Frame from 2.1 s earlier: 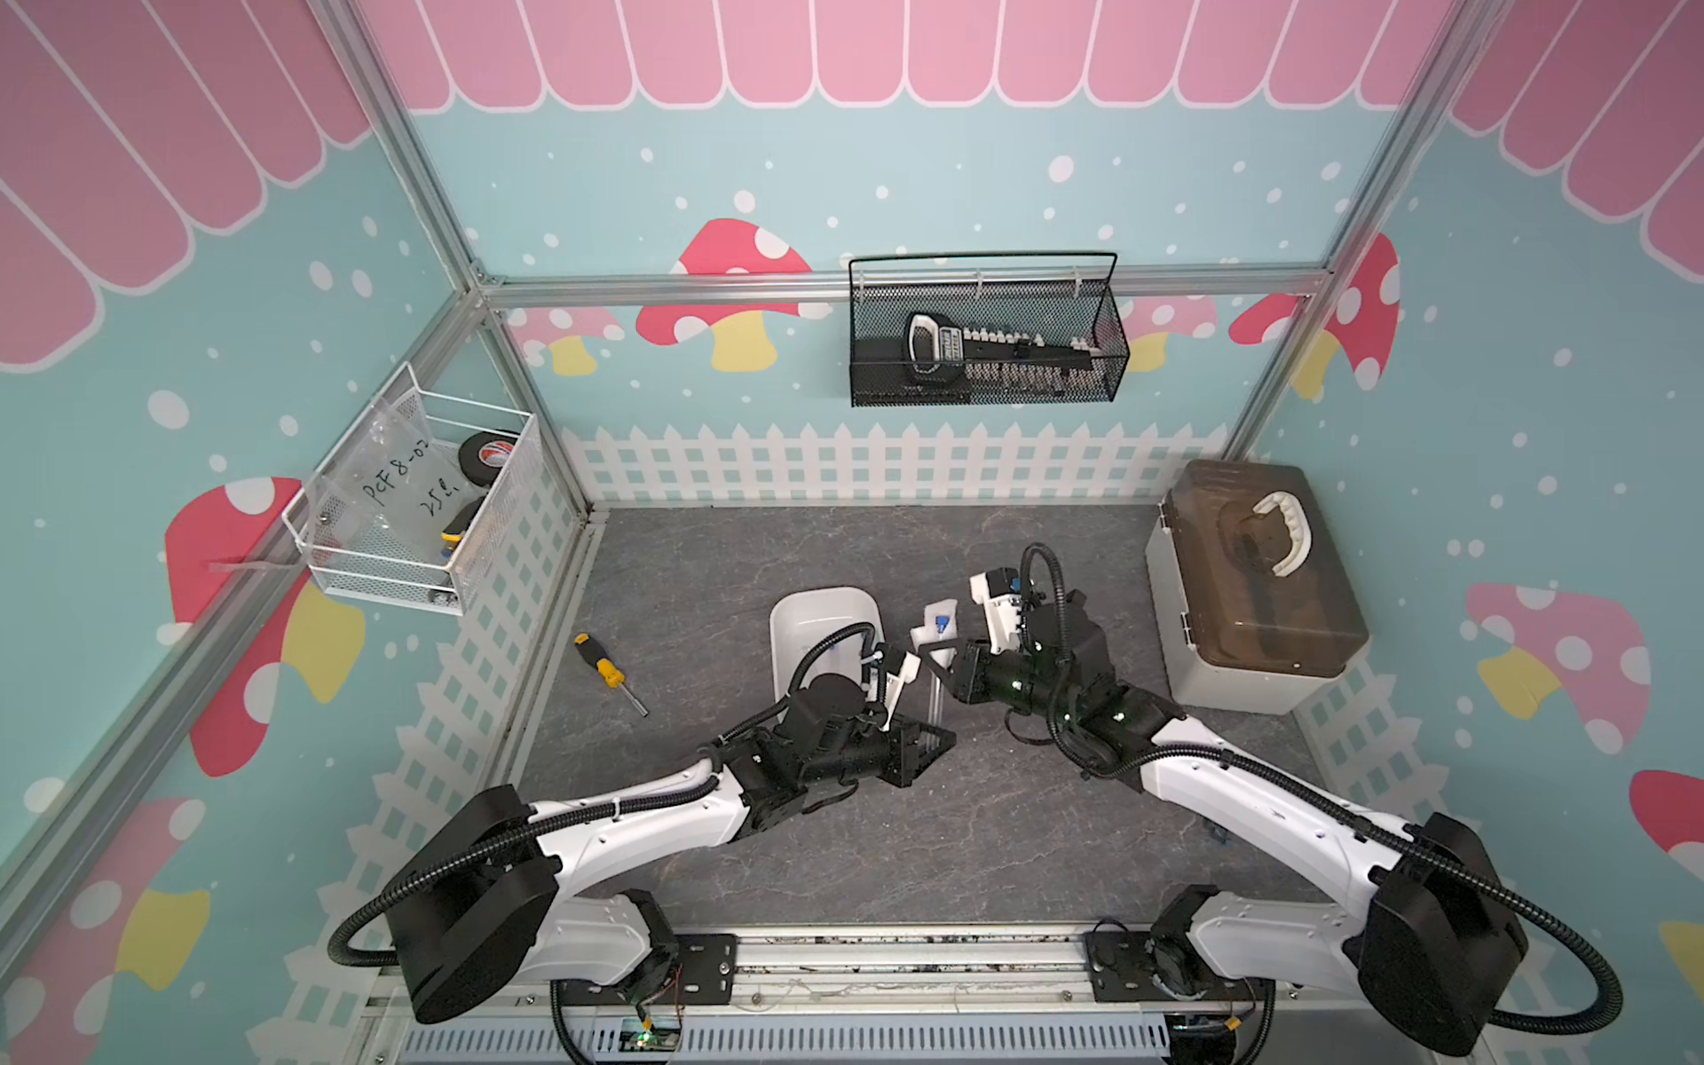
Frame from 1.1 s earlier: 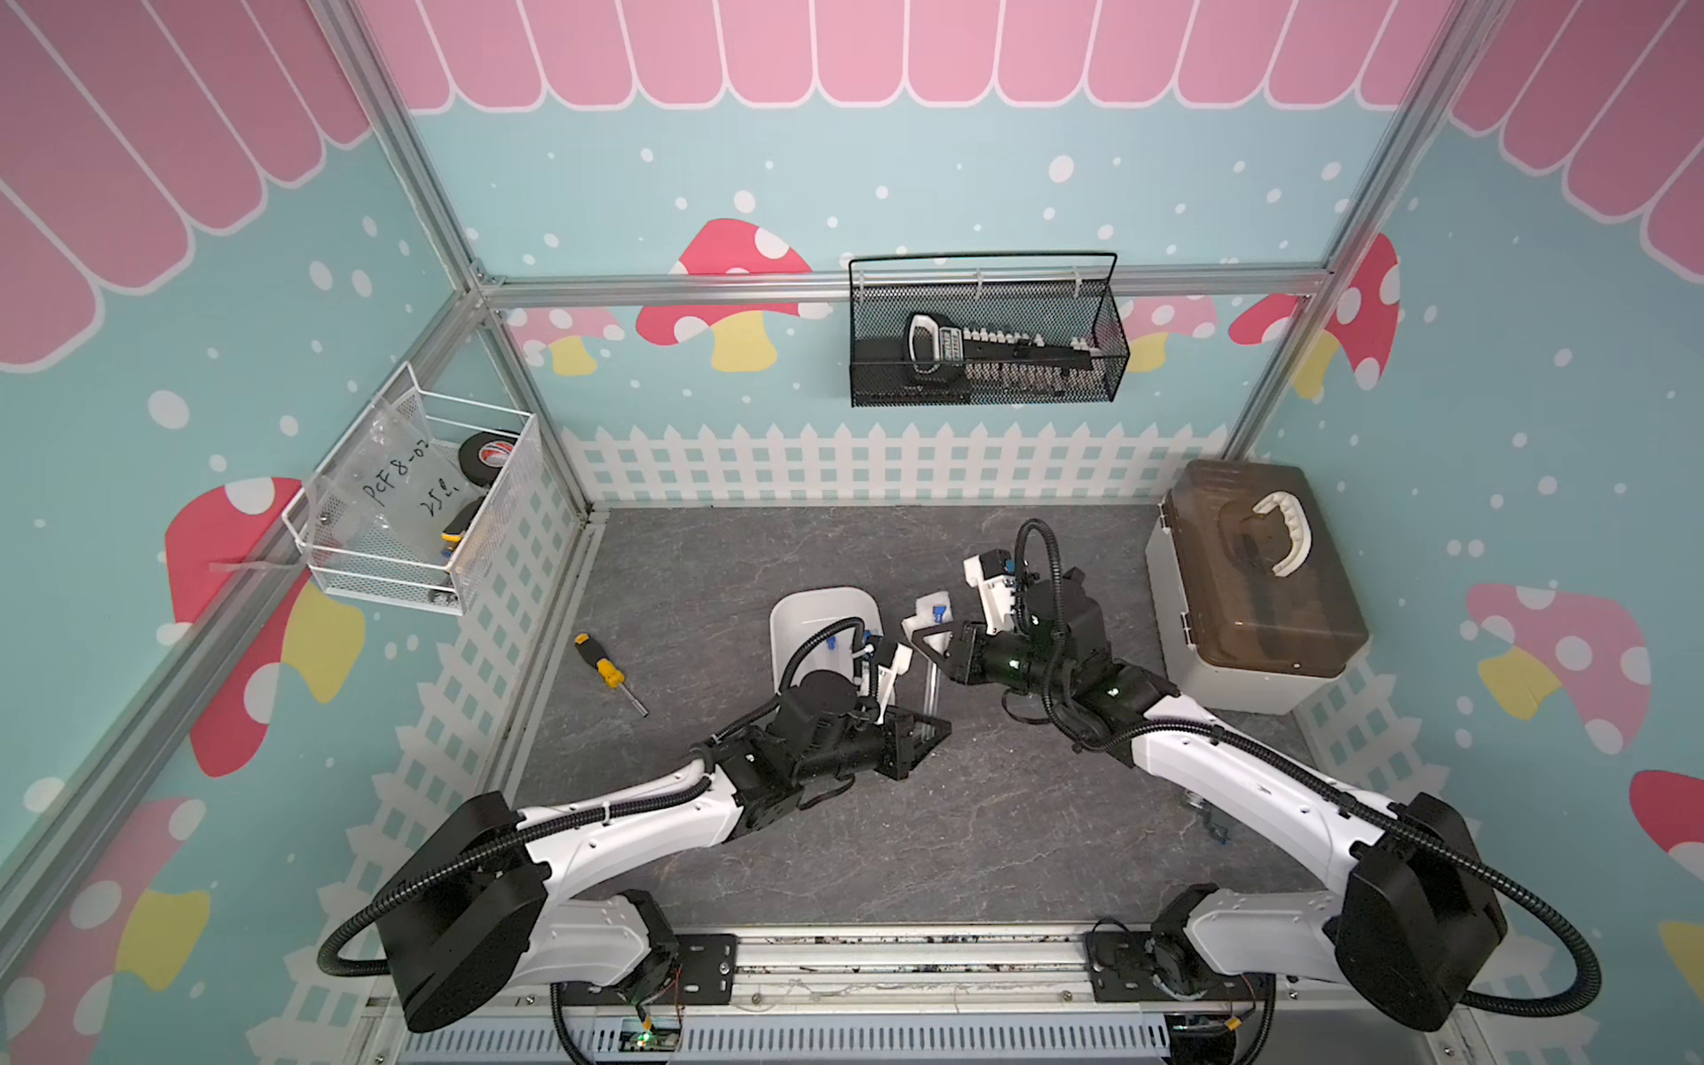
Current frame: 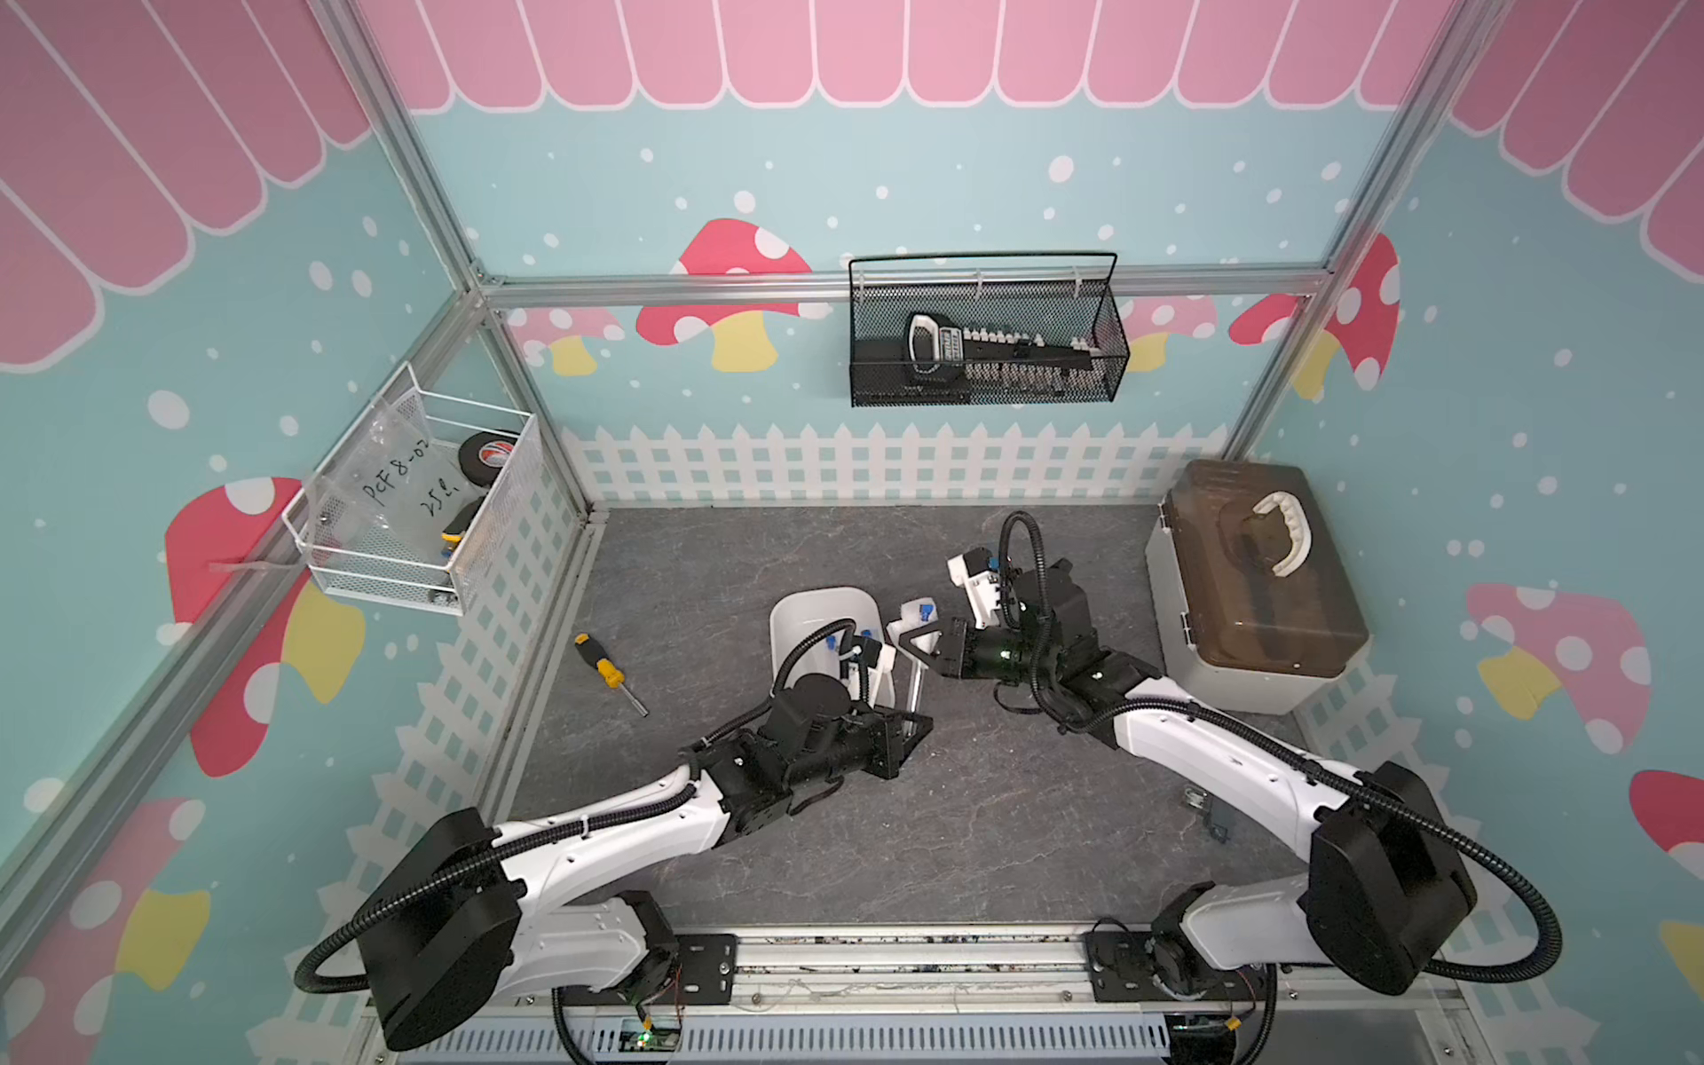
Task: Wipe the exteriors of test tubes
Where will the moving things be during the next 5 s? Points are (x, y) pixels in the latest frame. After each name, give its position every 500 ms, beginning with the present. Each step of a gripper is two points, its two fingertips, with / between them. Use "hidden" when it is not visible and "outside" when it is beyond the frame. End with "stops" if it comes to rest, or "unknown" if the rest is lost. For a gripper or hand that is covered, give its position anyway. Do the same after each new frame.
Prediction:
white wipe cloth: (913, 626) (923, 642) (903, 628) (898, 628) (907, 648) (908, 660) (903, 663) (905, 618) (914, 607) (944, 602) (970, 617)
robot's right gripper: (904, 637)/(910, 638) (909, 656)/(915, 657) (891, 645)/(897, 645) (882, 642)/(888, 642) (891, 666)/(898, 666) (886, 676)/(894, 676) (882, 676)/(890, 676) (891, 620)/(898, 621) (902, 609)/(908, 611) (940, 588)/(947, 590) (964, 609)/(971, 609)

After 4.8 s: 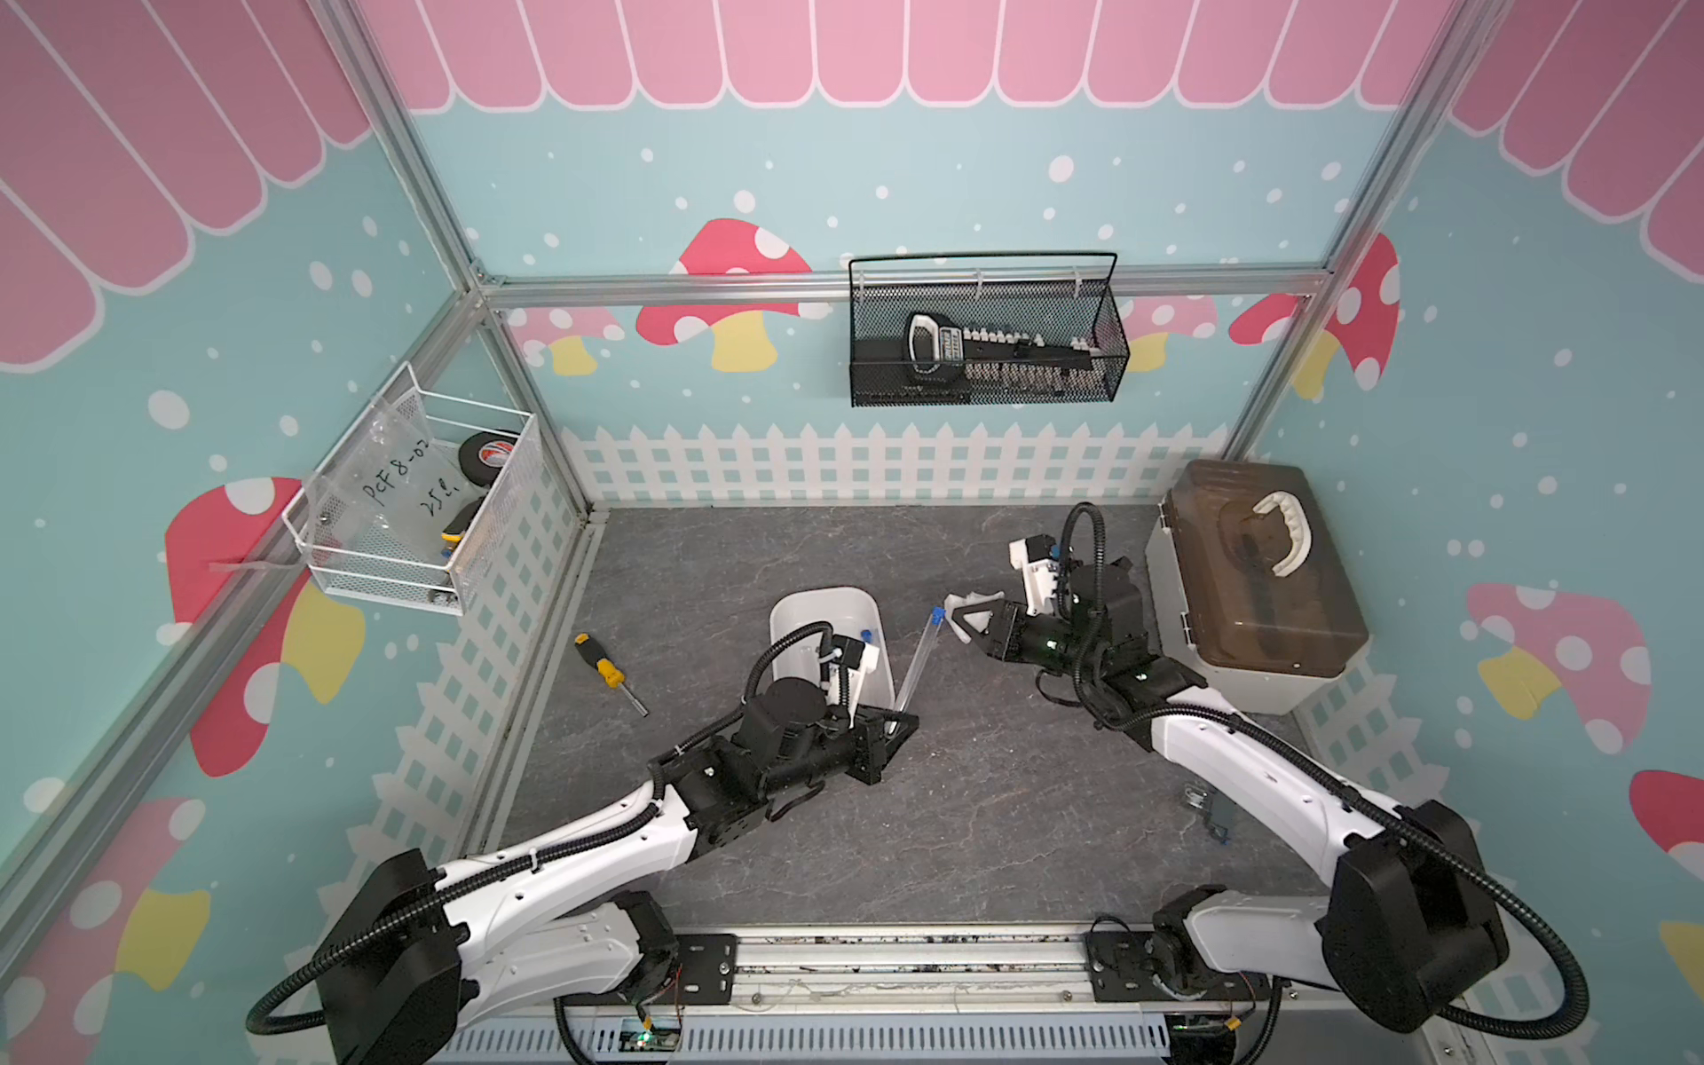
white wipe cloth: (969, 615) (972, 620) (926, 644) (937, 658) (934, 652) (954, 725) (961, 755) (960, 758) (956, 749) (953, 704) (931, 617)
robot's right gripper: (954, 613)/(962, 614) (957, 623)/(963, 623) (908, 650)/(913, 648) (923, 670)/(930, 669) (918, 662)/(927, 661) (964, 703)/(976, 703) (981, 753)/(1001, 753) (943, 746)/(967, 743) (963, 771)/(964, 770) (965, 666)/(966, 666) (944, 559)/(946, 558)

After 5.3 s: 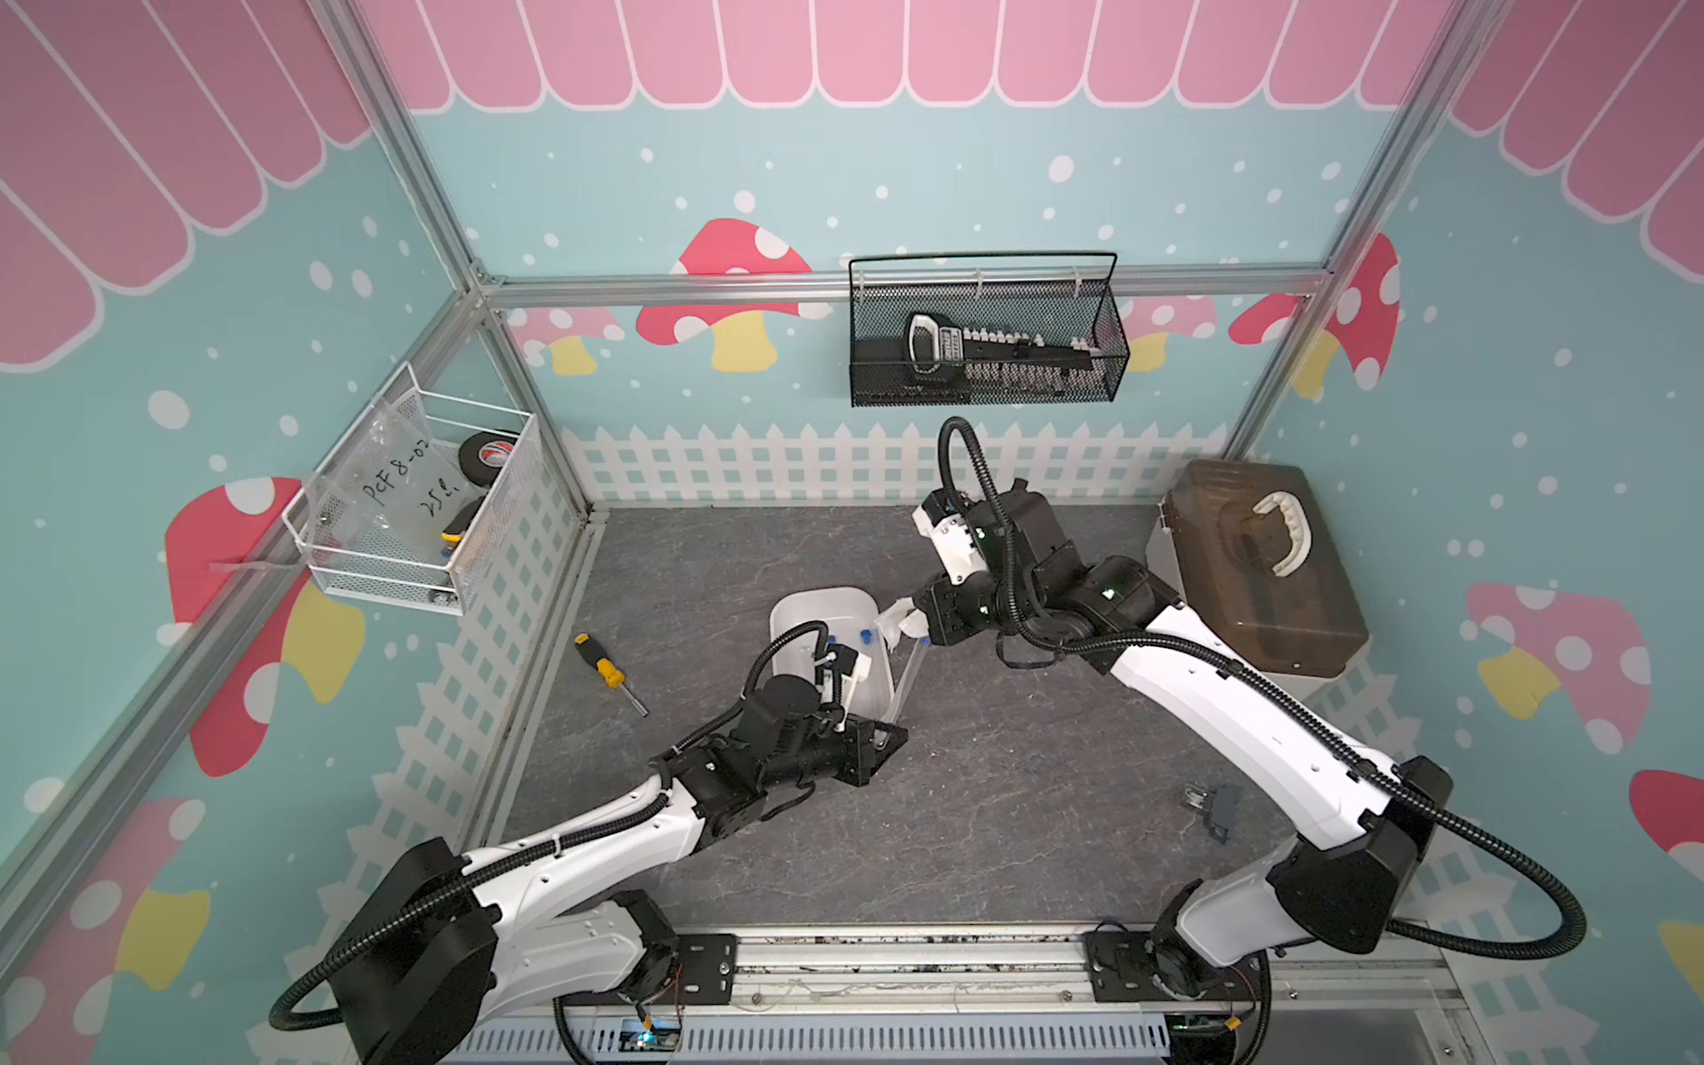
white wipe cloth: (903, 623) (921, 650) (913, 652) (916, 652) (905, 650) (881, 692) (881, 687) (887, 650) (876, 694) (893, 649) (944, 644)
robot's right gripper: (916, 599)/(917, 598) (932, 660)/(933, 659) (912, 681)/(935, 673) (905, 657)/(927, 655) (903, 637)/(908, 637) (874, 698)/(880, 698) (879, 661)/(886, 662) (886, 631)/(892, 632) (873, 693)/(879, 693) (894, 610)/(899, 610) (935, 624)/(937, 624)

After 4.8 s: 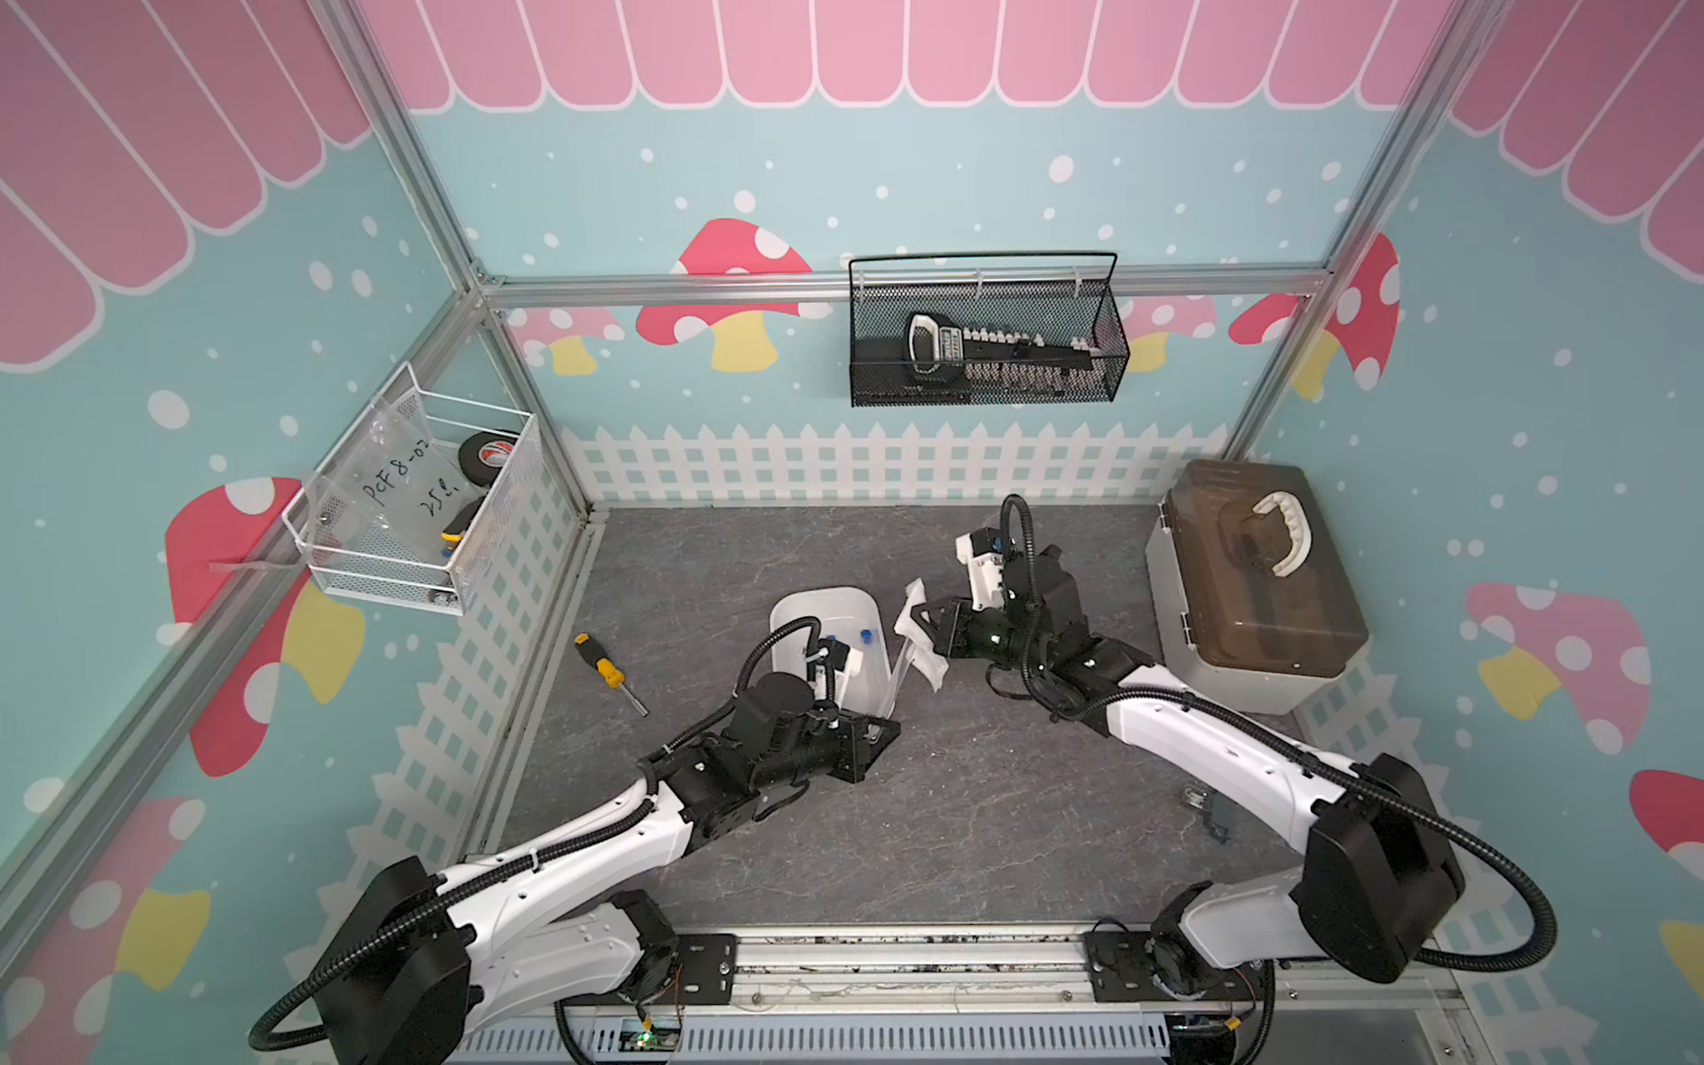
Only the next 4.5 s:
blue-capped test tube: (900, 674) (889, 665) (852, 631) (848, 642) (844, 660) stops
white wipe cloth: (919, 636) (982, 655) (1014, 727) (1018, 729) (1021, 730) (1021, 736) (1002, 754) (991, 764) stops
robot's left gripper: (892, 727)/(897, 728) (892, 721)/(897, 723) (858, 674)/(863, 674) (851, 683)/(856, 682) (854, 674)/(864, 671) (851, 664)/(863, 659) (776, 624)/(807, 617) (612, 703)/(680, 675) (608, 684)/(674, 660) (637, 628)/(701, 612)
robot's right gripper: (912, 611)/(916, 611) (987, 620)/(989, 621) (1009, 705)/(1011, 706) (1016, 703)/(1019, 704) (1022, 705)/(1024, 706) (1022, 708)/(1025, 709) (1000, 736)/(1038, 743) (1032, 648)/(1104, 639) (1087, 660)/(1154, 654) (1104, 644)/(1171, 647)

